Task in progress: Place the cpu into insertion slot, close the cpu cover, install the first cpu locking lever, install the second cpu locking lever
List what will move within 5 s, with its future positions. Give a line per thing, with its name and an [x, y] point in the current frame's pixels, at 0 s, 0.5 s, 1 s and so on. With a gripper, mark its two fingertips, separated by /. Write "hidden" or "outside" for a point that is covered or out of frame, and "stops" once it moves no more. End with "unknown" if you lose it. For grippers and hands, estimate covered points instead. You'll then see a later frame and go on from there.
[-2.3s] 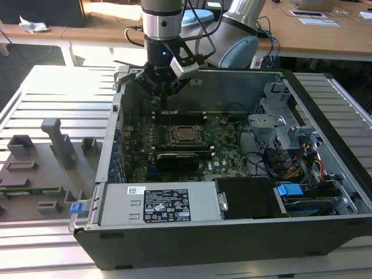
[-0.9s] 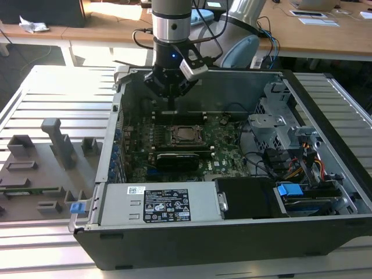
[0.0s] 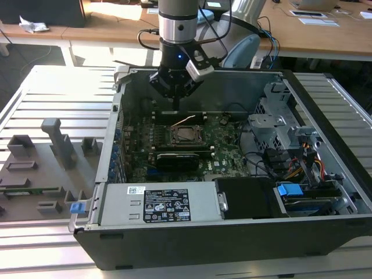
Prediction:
gripper: [176, 109]/[175, 109] [176, 110]/[175, 110] [176, 111]/[175, 111] [176, 111]/[175, 111] [175, 107]/[175, 107] [175, 102]/[175, 102] [175, 104]/[175, 104] [176, 109]/[175, 109] [176, 111]/[175, 111] [176, 114]/[175, 114] [176, 117]/[176, 117]

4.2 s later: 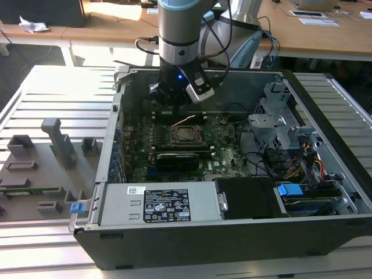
gripper: [176, 113]/[175, 113] [176, 115]/[175, 115] [177, 117]/[177, 117] [179, 118]/[178, 118] [179, 118]/[179, 118] [180, 118]/[180, 118] [182, 118]/[182, 118] [184, 119]/[184, 119] [186, 120]/[186, 120] [188, 120]/[187, 120] [189, 121]/[189, 121]

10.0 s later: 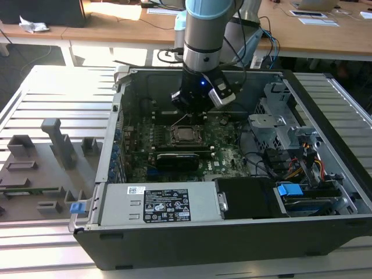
gripper: [193, 123]/[193, 123] [194, 118]/[194, 118] [194, 115]/[194, 115] [193, 118]/[193, 118] [193, 122]/[192, 122] [184, 126]/[184, 126] [177, 129]/[177, 129] [176, 131]/[176, 131] stops

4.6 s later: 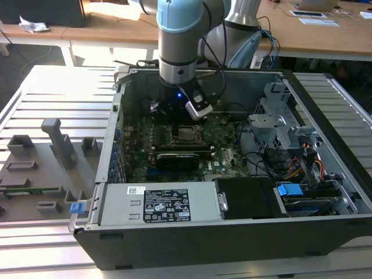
gripper: [175, 132]/[175, 132] [176, 132]/[176, 132] [177, 132]/[177, 132] [180, 132]/[180, 132] [181, 129]/[181, 129] [180, 126]/[180, 126] [177, 124]/[177, 124] [177, 121]/[177, 122] [177, 119]/[176, 119] [178, 119]/[177, 119] [180, 119]/[179, 119]

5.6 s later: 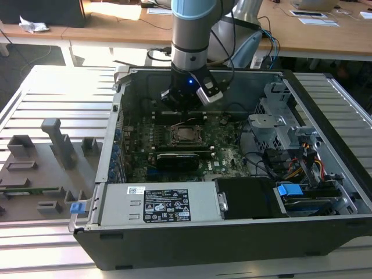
gripper: [183, 119]/[183, 119] [186, 120]/[186, 120] [188, 120]/[188, 120] [189, 119]/[188, 119] [191, 120]/[191, 120] [193, 120]/[193, 120] [193, 121]/[193, 121] [194, 122]/[194, 122] [194, 123]/[194, 123] stops

